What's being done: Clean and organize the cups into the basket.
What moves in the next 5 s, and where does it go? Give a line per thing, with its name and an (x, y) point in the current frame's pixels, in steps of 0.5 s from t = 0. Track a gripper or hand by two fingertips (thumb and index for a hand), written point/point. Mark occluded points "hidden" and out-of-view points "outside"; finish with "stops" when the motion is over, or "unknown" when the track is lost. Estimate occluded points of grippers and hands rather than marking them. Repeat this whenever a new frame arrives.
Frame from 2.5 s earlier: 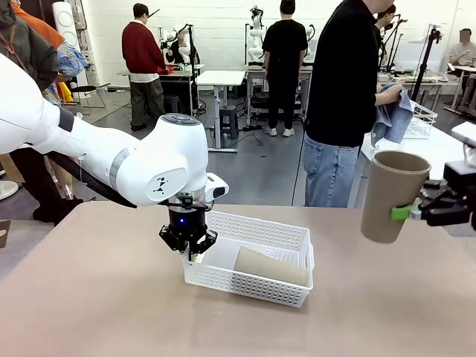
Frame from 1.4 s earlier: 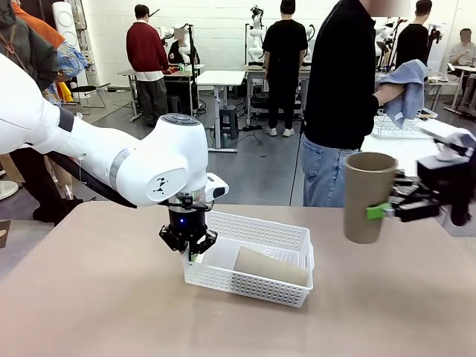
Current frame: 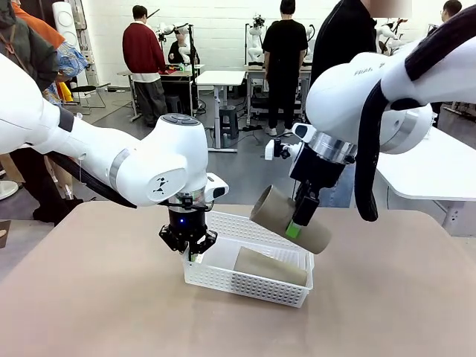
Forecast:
brown cup: (290, 220) (286, 222) (281, 225) (277, 227) (275, 234) (272, 241) (271, 247) stops
mint green cup: hidden hidden hidden hidden hidden hidden hidden hidden hidden (390, 93) (386, 127)
blue cloth: hidden hidden hidden hidden hidden hidden (408, 94) (407, 100) (405, 105) (401, 115) (394, 118)
hand on the left: outside outside outside outside outside outside (399, 77)/(406, 74) outside (399, 73)/(406, 78) (410, 80)/(417, 86) (394, 107)/(404, 113)
robot's right gripper: (291, 218)/(288, 234) (287, 218)/(287, 235) (277, 225)/(280, 242) (276, 225)/(279, 241) (274, 231)/(277, 246) (271, 239)/(275, 254) (268, 234)/(274, 250) (278, 193)/(295, 214) (392, 192)/(422, 222) (420, 210)/(440, 237) (420, 213)/(439, 239)

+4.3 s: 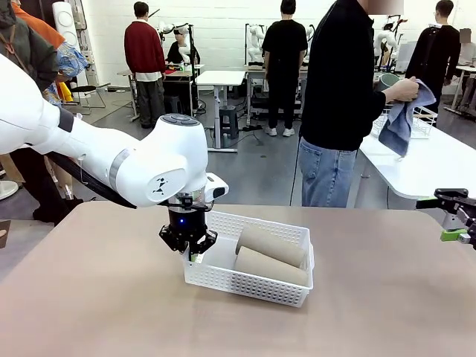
mint green cup: (390, 86) (390, 103) (379, 165) (369, 227) (366, 251) (366, 251) (366, 251) (366, 251) (364, 251) (360, 252) (361, 247)
blue cloth: (404, 115) (396, 115) (393, 121) (389, 126) (387, 128) (374, 120) (362, 113) (366, 113) (376, 116) (387, 122) (393, 124)
hand on the left: (412, 78)/(418, 84) (407, 83)/(416, 89) (376, 145)/(386, 150) (344, 207)/(355, 212) (394, 191)/(411, 189) (388, 105)/(395, 111) (375, 88)/(380, 93) (379, 87)/(385, 91) (391, 88)/(398, 93) (407, 87)/(415, 94) (420, 85)/(428, 90)
hand on the right: outside outside outside (402, 95)/(405, 106) (399, 94)/(404, 104) (386, 85)/(391, 94) (376, 81)/(380, 87) (379, 80)/(383, 86) (390, 82)/(396, 87) (406, 81)/(411, 86) (410, 81)/(415, 85)
robot's right gripper: (417, 206)/(441, 234) (421, 214)/(438, 240) (420, 212)/(439, 238) (420, 212)/(439, 238) (420, 212)/(439, 238) (420, 213)/(439, 239) (405, 233)/(420, 258) (387, 243)/(403, 269) (370, 243)/(385, 268) (352, 245)/(367, 269) (344, 245)/(356, 263)

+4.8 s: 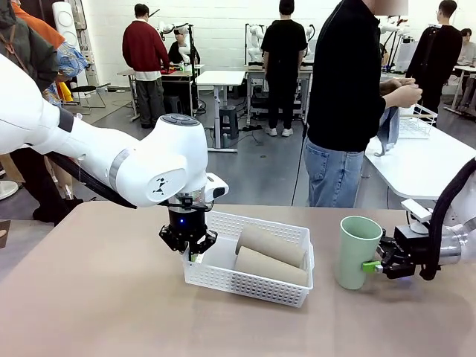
mint green cup: (358, 252) (365, 238) (373, 225) (381, 210) (390, 191) (395, 183) (372, 188) (345, 198) (319, 213) (303, 223) (302, 225)
blue cloth: (390, 123) (396, 125) (402, 128) (409, 134) (417, 150) (422, 157) (420, 157) (419, 158) (423, 161) (427, 163) (431, 164)
hand on the left: (414, 85)/(422, 90) (430, 85)/(439, 91) (447, 85)/(456, 92) (455, 93)/(464, 99) (429, 127)/(440, 133) (435, 151)/(446, 154) outside outside outside outside outside
hand on the right: (411, 80)/(416, 83) (409, 83)/(415, 87) (408, 86)/(414, 91) (405, 92)/(410, 98) (393, 110)/(397, 117) outside outside outside outside outside outside
robot's right gripper: (347, 244)/(362, 266) (345, 251)/(349, 256) (347, 248)/(352, 254) (370, 197)/(385, 216) (382, 169)/(399, 187) (379, 177)/(395, 195) (374, 178)/(390, 196) (329, 193)/(338, 210) (309, 210)/(311, 228) (301, 217)/(301, 236) (301, 216)/(302, 236)

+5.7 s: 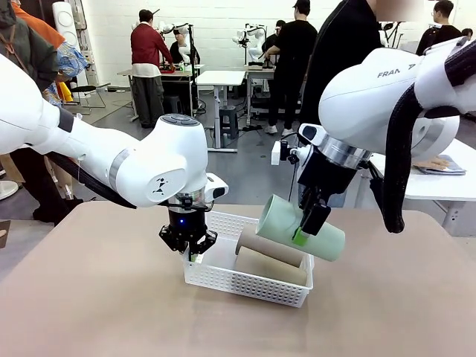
mint green cup: (300, 228) (299, 228) (297, 232) (284, 232) (280, 235) (276, 237) stops
hand on the left: (434, 167)/(448, 164) (350, 186)/(356, 188) (344, 190)/(351, 193) (342, 185)/(347, 189) (348, 190)/(355, 193) (354, 194)/(363, 198) (350, 203)/(358, 208) (353, 200)/(360, 204) outside (352, 199)/(359, 203) (352, 199)/(360, 203)
robot's right gripper: (298, 222)/(297, 243) (298, 222)/(296, 242) (295, 225)/(295, 246) (282, 226)/(283, 246) (273, 224)/(272, 243) (273, 232)/(273, 251) (272, 229)/(272, 250) (271, 223)/(271, 244) (280, 203)/(281, 224) (323, 191)/(331, 216) (358, 194)/(372, 221)

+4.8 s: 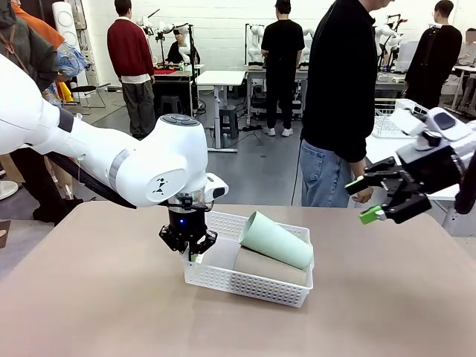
brown cup: (270, 271) (270, 271) (270, 271) (270, 271) (270, 271) (270, 271) (270, 271) (270, 271) (270, 271) (241, 267) (206, 262)
mint green cup: (275, 241) (275, 241) (275, 241) (275, 241) (275, 241) (275, 241) (275, 241) (275, 241) (275, 241) (248, 238) (213, 233)
white plastic basket: (250, 259) (250, 259) (250, 259) (250, 259) (250, 259) (250, 259) (250, 259) (250, 259) (250, 259) (222, 256) (187, 253)
robot's right gripper: (348, 193)/(360, 219) (360, 195)/(374, 222) (359, 196)/(373, 223) (365, 197)/(380, 222) (416, 188)/(440, 186) outside outside outside stops

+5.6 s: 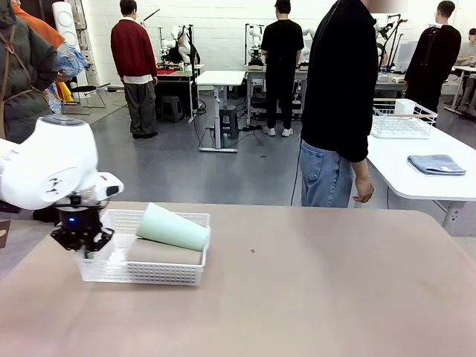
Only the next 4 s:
brown cup: (163, 257) (147, 257) (131, 257) (125, 257) stops
mint green cup: (172, 228) (155, 228) (139, 227) (132, 227) stops
white plastic basket: (144, 248) (129, 249) (113, 249) (107, 249) stops
robot's left gripper: (94, 261)/(92, 261) (54, 255)/(52, 255) (64, 260)/(33, 257) (66, 255)/(31, 251) (66, 254)/(29, 248) (73, 237)/(32, 235) (55, 209)/outside (57, 222)/outside (54, 218)/outside

